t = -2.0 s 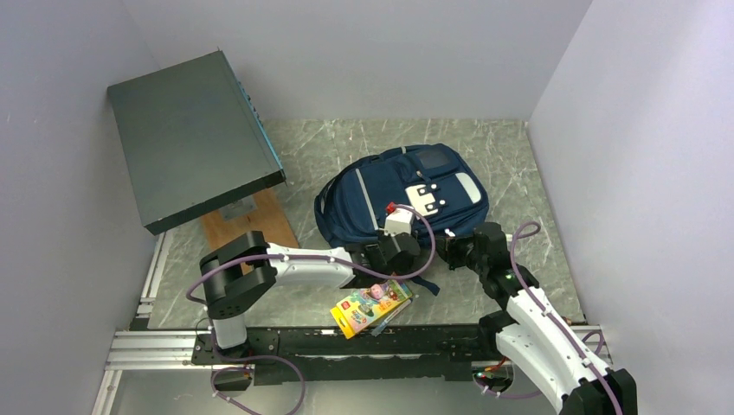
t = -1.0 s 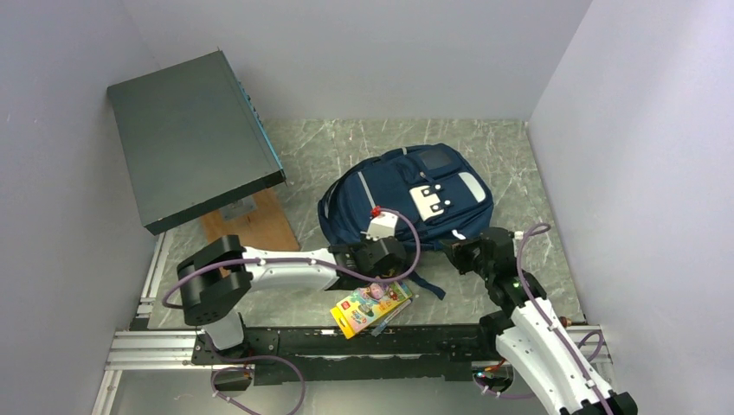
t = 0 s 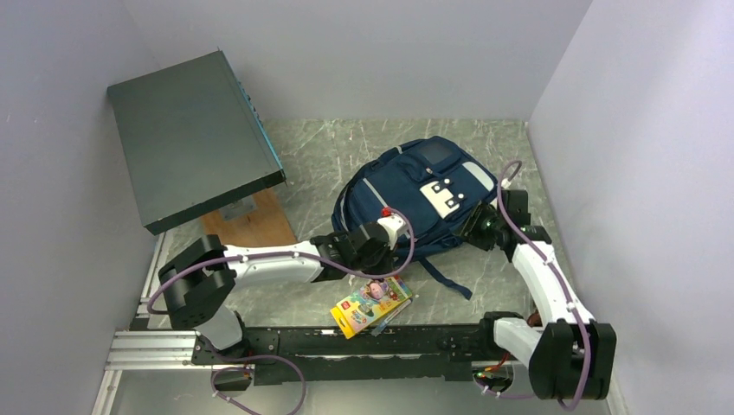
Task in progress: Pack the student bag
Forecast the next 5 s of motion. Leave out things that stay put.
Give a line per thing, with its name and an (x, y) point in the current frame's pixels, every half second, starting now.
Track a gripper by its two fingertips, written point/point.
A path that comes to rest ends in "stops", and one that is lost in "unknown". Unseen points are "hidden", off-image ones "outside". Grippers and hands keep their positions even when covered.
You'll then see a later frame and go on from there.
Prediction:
navy blue backpack: (416, 197) (417, 198) (417, 198) (417, 198) (417, 199) (416, 199) (422, 199) (428, 198) (435, 197) stops
robot's left gripper: (391, 270)/(391, 270) (397, 274)/(397, 274) (396, 273)/(396, 273) (396, 268)/(396, 268) (395, 265)/(399, 266) (392, 261)/(401, 265) (391, 259)/(391, 259) (357, 248)/(357, 248) (372, 252)/(372, 252) (403, 266)/(403, 266) (406, 269)/(406, 269)
robot's right gripper: (454, 232)/(464, 238) (425, 250)/(434, 264) (412, 245)/(418, 257) (413, 250)/(413, 251) (410, 251)/(410, 252) (408, 252)/(409, 252) (409, 251)/(409, 251) (438, 249)/(438, 249) (445, 231)/(453, 235) (449, 223)/(474, 233) (414, 254)/(427, 267)

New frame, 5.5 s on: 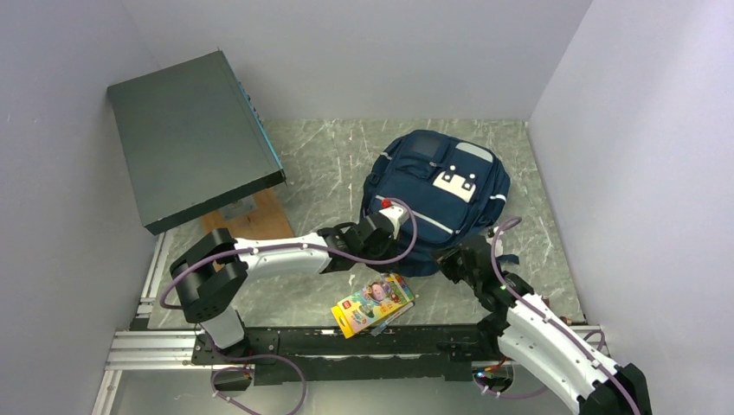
robot's left gripper: (395, 263)/(395, 263) (384, 250)/(384, 250) (417, 268)/(417, 268) (422, 269)/(422, 269) (417, 267)/(417, 267) (366, 235)/(366, 235) (356, 218)/(356, 218) (342, 214)/(354, 216) (358, 209)/(378, 217) (364, 194)/(386, 217) (351, 200)/(371, 223)
robot's right gripper: (434, 253)/(434, 254) (456, 233)/(458, 235) (454, 225)/(476, 236) (436, 241)/(449, 255) (447, 248)/(447, 248) (456, 248)/(456, 248) (458, 243)/(458, 243) (457, 243)/(457, 243) (424, 269)/(427, 271) (417, 257)/(431, 263) (436, 226)/(450, 230)

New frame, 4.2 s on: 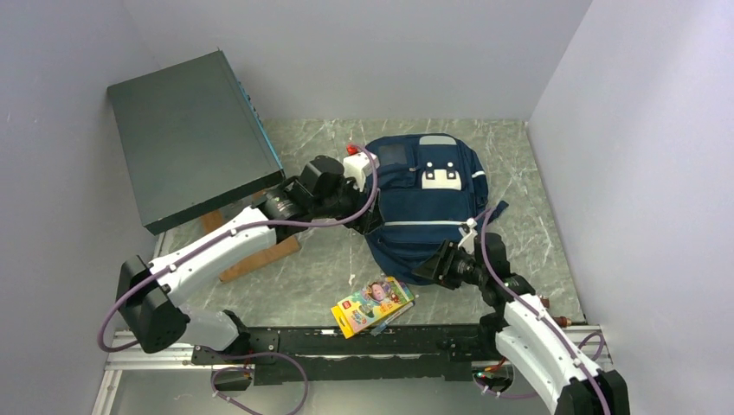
robot's left gripper: (366, 211)/(384, 223) (352, 189)/(376, 214) (355, 204)/(373, 226) (367, 214)/(383, 237) (392, 245)/(406, 264) (404, 258)/(420, 270) (380, 249)/(399, 256) (376, 247)/(395, 255) (377, 247)/(394, 256) (381, 240)/(398, 249) (393, 260)/(410, 273)
robot's right gripper: (414, 270)/(423, 275) (424, 247)/(442, 253) (434, 233)/(440, 235) (431, 243)/(441, 248) (478, 218)/(488, 228) (477, 213)/(481, 219) (470, 213)/(472, 217) (461, 213)/(462, 217) (461, 217)/(468, 225) (464, 221)/(471, 226) (470, 212)/(481, 221)

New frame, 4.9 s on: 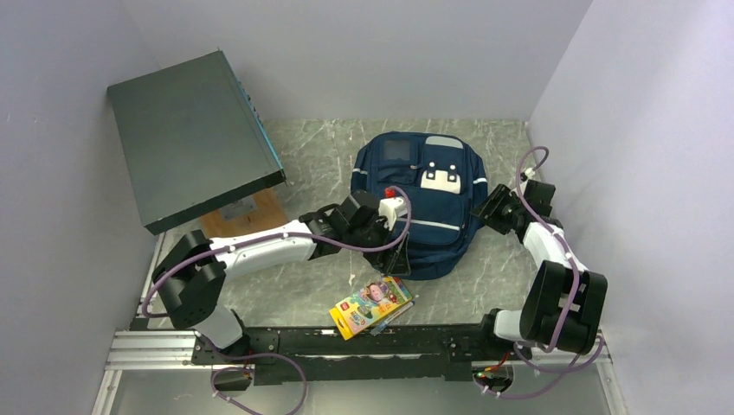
robot's left gripper: (392, 258)/(409, 271) (394, 266)/(411, 279) (398, 266)/(414, 279) (399, 267)/(415, 280) (404, 277)/(421, 289) (380, 258)/(401, 266) (366, 255)/(388, 262) (369, 253)/(390, 260) (369, 250)/(390, 258) (365, 248)/(387, 257) (359, 235)/(382, 245)
robot's right gripper: (472, 211)/(482, 219) (464, 210)/(478, 220) (467, 219)/(475, 224) (470, 217)/(477, 222) (464, 214)/(467, 216) (454, 232)/(458, 235) (443, 227)/(463, 232) (423, 235)/(445, 219) (418, 232)/(438, 220) (410, 229)/(427, 228) (410, 239)/(423, 239)

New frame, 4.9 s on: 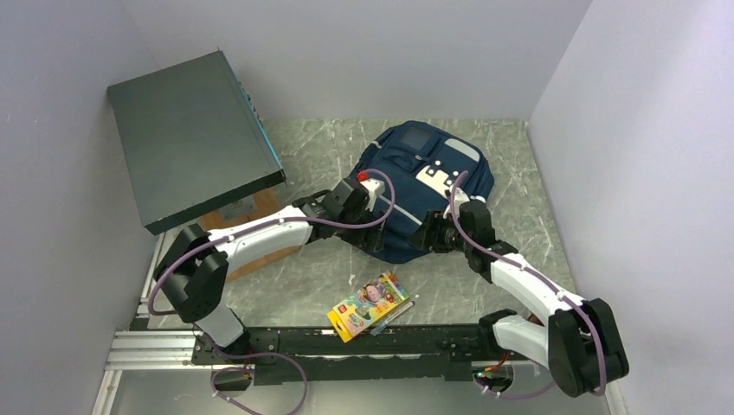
navy blue backpack: (422, 190) (421, 191) (420, 192) (419, 196) (419, 198) (420, 199) (420, 203) stops
robot's left gripper: (358, 237)/(382, 246) (366, 245)/(382, 251) (372, 253)/(386, 259) (386, 262)/(398, 266) (372, 256)/(389, 267) (355, 245)/(369, 249) (384, 265)/(390, 267) (350, 243)/(370, 249) (364, 249)/(371, 249) (373, 254)/(374, 254) (367, 255)/(375, 256)
robot's right gripper: (409, 239)/(423, 239) (411, 241)/(422, 241) (423, 240)/(423, 240) (416, 237)/(416, 237) (419, 237)/(419, 237) (420, 239)/(420, 239) (400, 244)/(401, 244) (415, 244)/(415, 244) (414, 244)/(414, 244) (379, 242)/(381, 242) (411, 225)/(431, 232)

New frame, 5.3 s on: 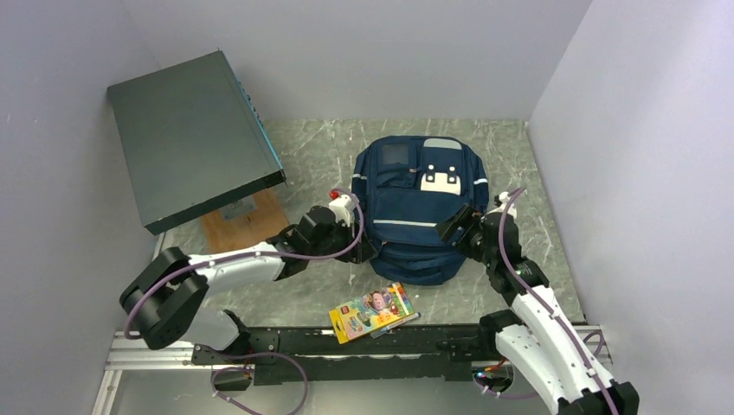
yellow colored pencil box: (370, 312) (370, 312) (370, 312) (370, 312) (370, 312) (371, 312) (355, 312) stops
robot's left gripper: (364, 249)/(377, 253) (394, 225)/(410, 241) (370, 252)/(385, 270) (351, 279)/(366, 295) (356, 294)/(370, 312) (334, 303)/(349, 315) (320, 300)/(342, 313) (327, 293)/(351, 313) (348, 290)/(371, 313) stops
robot's right gripper: (437, 226)/(459, 239) (441, 229)/(452, 240) (434, 212)/(439, 218) (432, 228)/(455, 238) (409, 274)/(427, 282) (390, 309)/(417, 306) (369, 297)/(394, 292) (385, 253)/(414, 254) (416, 260)/(445, 264) (415, 262)/(444, 267) (403, 272)/(431, 275)

